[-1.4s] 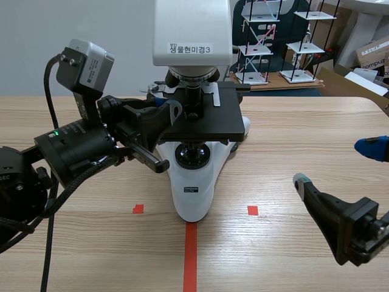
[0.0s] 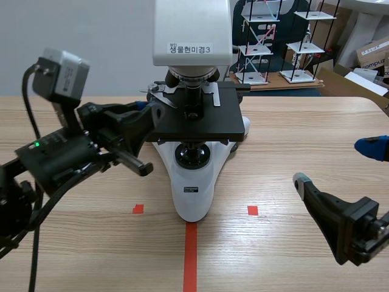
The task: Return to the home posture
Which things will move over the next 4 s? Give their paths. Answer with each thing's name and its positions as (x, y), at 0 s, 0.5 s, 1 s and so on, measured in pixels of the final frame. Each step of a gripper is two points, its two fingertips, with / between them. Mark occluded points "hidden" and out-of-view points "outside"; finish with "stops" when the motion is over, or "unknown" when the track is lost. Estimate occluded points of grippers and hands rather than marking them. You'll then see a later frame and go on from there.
robot's left gripper: (157, 109)/(157, 109) (85, 155)/(111, 173) (7, 150)/(71, 188) outside/(58, 183) stops

